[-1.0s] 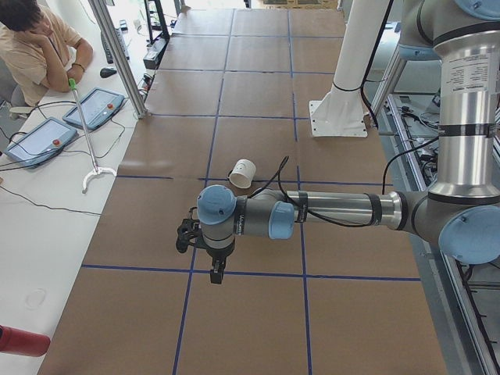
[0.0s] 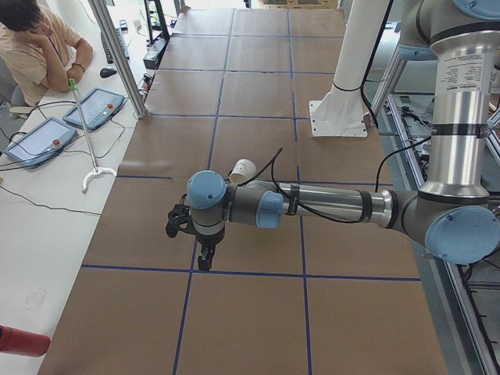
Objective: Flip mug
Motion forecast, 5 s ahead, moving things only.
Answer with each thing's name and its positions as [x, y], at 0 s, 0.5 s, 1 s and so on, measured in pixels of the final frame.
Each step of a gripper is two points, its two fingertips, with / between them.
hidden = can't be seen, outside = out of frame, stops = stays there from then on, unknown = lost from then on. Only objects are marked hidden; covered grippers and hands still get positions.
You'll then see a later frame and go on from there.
white mug with black handle: [242, 173] hidden hidden hidden hidden [242, 173] [243, 171] [243, 158] [243, 141] [243, 127] [242, 114]
robot gripper: [204, 271]/[205, 266] [211, 253]/[213, 249] [217, 234]/[220, 231] [225, 216]/[227, 212] [233, 198]/[234, 194] [241, 180]/[241, 175] [244, 173]/[244, 168] [244, 160]/[244, 156] [244, 143]/[244, 139] [243, 128]/[243, 124] [243, 113]/[243, 109]

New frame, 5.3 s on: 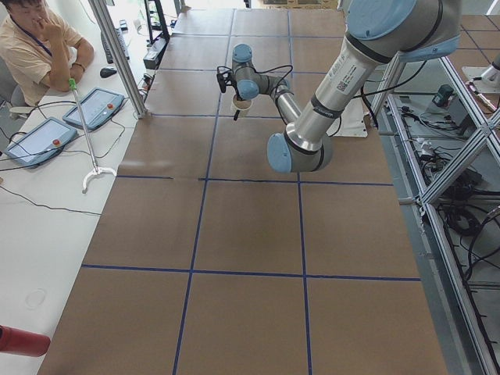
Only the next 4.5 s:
robot gripper: [243, 102]/[243, 99] [245, 107]/[245, 103] [240, 123]/[240, 120] [222, 162]/[219, 159] [203, 201]/[199, 197] [203, 236]/[199, 232] [205, 269]/[202, 266] [208, 282]/[205, 278] [212, 285]/[209, 281] [214, 288]/[211, 284]

